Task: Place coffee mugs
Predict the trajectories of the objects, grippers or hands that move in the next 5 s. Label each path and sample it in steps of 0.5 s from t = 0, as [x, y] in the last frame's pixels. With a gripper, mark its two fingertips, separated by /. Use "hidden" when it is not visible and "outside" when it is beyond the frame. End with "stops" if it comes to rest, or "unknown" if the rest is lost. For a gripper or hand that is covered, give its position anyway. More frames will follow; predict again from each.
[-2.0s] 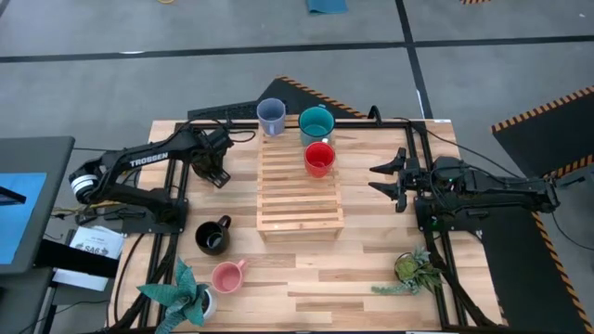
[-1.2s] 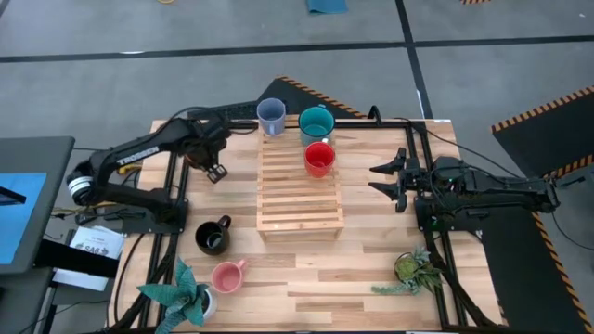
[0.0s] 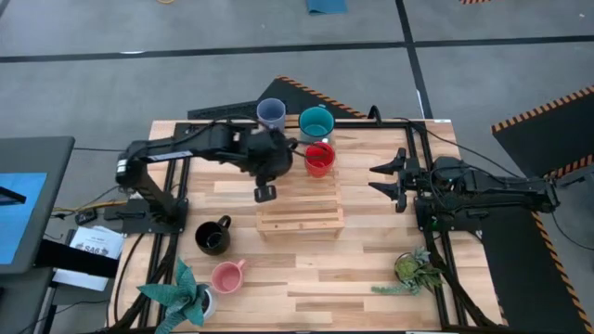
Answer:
all-black mug: [213, 237] [213, 237] [213, 237] [213, 237] [213, 237] [213, 237] [213, 237] [213, 237] [213, 237] [214, 238] [229, 226]
robot's left gripper: [278, 173]/[278, 174] [278, 170]/[278, 173] [281, 163]/[282, 170] [284, 156]/[285, 168] [276, 148]/[278, 159] [252, 178]/[252, 191] [228, 218]/[225, 229] [214, 223]/[209, 233] [216, 222]/[213, 232] [212, 225]/[210, 230] [215, 207]/[215, 207]

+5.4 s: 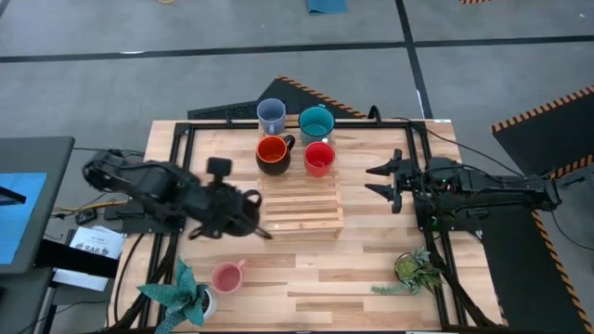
all-black mug: [241, 215] [255, 208] [268, 201] [276, 196] stops
robot's left gripper: [238, 197]/[238, 197] [274, 185]/[274, 186] [282, 179]/[280, 183] [290, 170]/[287, 177] [288, 168]/[284, 175] [287, 175]/[283, 182] [278, 177]/[275, 186] [243, 226]/[240, 236] [235, 273]/[232, 281] [237, 268]/[235, 276] [238, 262]/[236, 270]

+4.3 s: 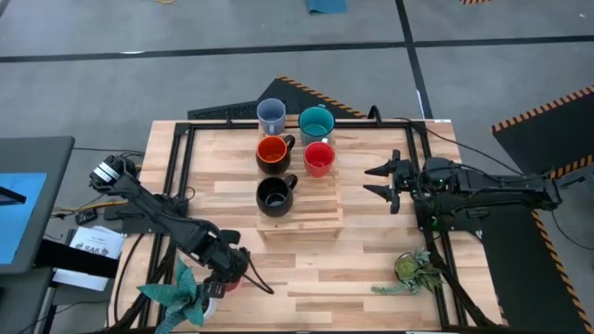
pink mug: [228, 276] [228, 276] [227, 276] [227, 277] [227, 277] [228, 277] [231, 277] [259, 273] [305, 236] [328, 203] [324, 196]
robot's left gripper: [235, 269]/[233, 277] [237, 268]/[235, 276] [235, 260]/[232, 268] [236, 258]/[233, 265] [236, 266]/[236, 267] [237, 264]/[235, 269] [234, 267]/[234, 268] [263, 266]/[262, 266] [305, 212]/[305, 212] [333, 185]/[333, 185] [322, 181]/[322, 182]

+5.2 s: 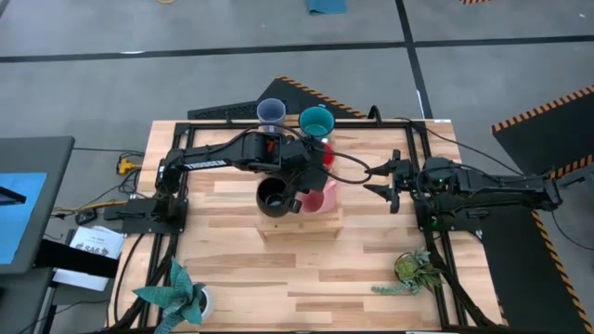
robot's left gripper: [319, 183]/[319, 183] [319, 182]/[318, 185] [324, 176]/[321, 185] [325, 167]/[322, 177] [292, 177]/[288, 189] [258, 185]/[256, 193] [231, 191]/[231, 192] [232, 201]/[232, 201] stops
robot's right gripper: [364, 185]/[365, 172] [364, 185]/[365, 172] [364, 185]/[365, 172] [364, 185]/[365, 172] [364, 185]/[365, 172] [364, 185]/[365, 172] [363, 185]/[364, 172] [356, 180]/[359, 170] [364, 173]/[364, 173] [369, 189]/[369, 189] [365, 192]/[365, 192]

